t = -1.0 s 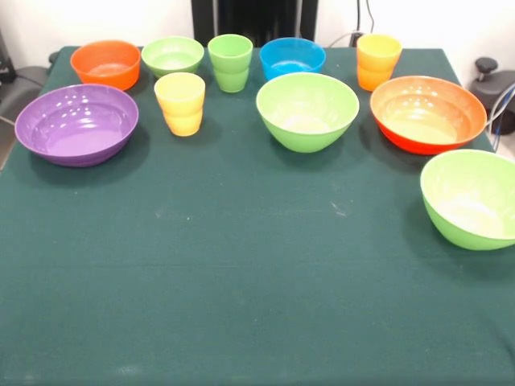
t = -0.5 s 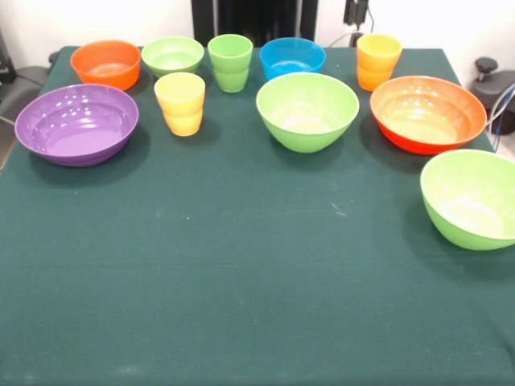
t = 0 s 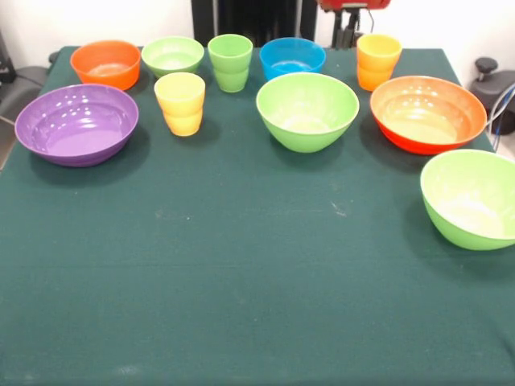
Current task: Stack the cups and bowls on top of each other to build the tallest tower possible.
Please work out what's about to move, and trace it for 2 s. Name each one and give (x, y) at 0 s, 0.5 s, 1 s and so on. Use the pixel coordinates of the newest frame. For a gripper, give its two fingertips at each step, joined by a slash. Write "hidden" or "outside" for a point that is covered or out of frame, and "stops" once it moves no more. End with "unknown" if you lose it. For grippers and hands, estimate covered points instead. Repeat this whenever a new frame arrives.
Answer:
red gripper with black fingers: (337, 48)/(347, 49) (330, 64)/(340, 64) (322, 63)/(333, 64) (319, 61)/(330, 63) (321, 59)/(330, 61)

